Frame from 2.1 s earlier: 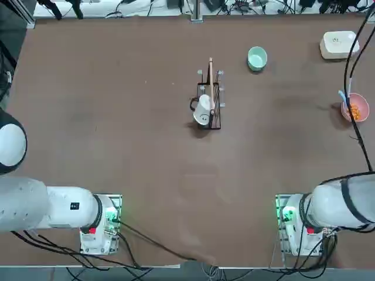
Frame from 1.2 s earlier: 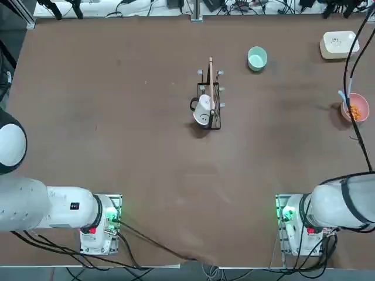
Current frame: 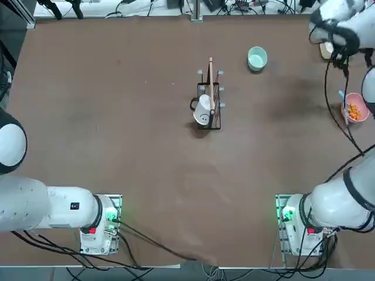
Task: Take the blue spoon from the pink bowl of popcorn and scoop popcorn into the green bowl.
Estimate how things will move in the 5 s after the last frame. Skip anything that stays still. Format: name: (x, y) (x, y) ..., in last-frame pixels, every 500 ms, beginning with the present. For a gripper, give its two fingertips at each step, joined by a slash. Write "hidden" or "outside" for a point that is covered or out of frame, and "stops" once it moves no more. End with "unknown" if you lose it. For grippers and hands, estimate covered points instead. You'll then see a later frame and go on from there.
right gripper: (347, 76)/(370, 68) (340, 84)/(360, 78) (337, 91)/(354, 87) (337, 97)/(353, 94) (342, 100)/(350, 98) (342, 101)/(348, 100) (341, 99)/(347, 98) (341, 94)/(346, 93) (334, 86)/(340, 85) (312, 64)/(317, 63) (290, 42)/(295, 41)

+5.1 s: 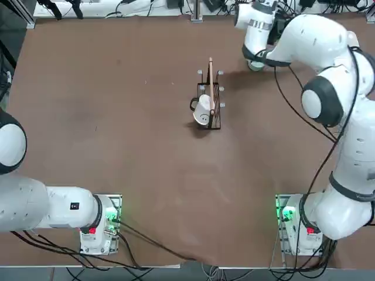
blue spoon: hidden hidden hidden hidden hidden (253, 43) (280, 50) (307, 57) (320, 61) hidden hidden
right gripper: (285, 37)/(289, 36) (273, 35)/(278, 34) (264, 39)/(268, 37) (256, 44)/(260, 42) (255, 42)/(260, 40) (256, 34)/(261, 32) (280, 45)/(286, 43) (304, 56)/(310, 54) (323, 70)/(329, 68) (335, 88)/(342, 86) (338, 96)/(347, 94)

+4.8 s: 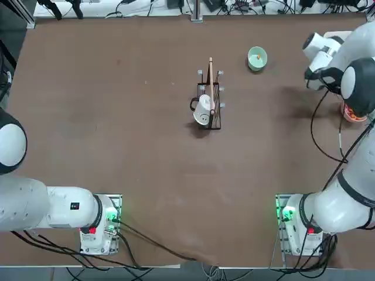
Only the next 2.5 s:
right gripper: (341, 97)/(348, 95) (335, 95)/(346, 92) (328, 92)/(344, 89) (319, 84)/(338, 82) (300, 60)/(320, 61) (300, 30)/(320, 32)

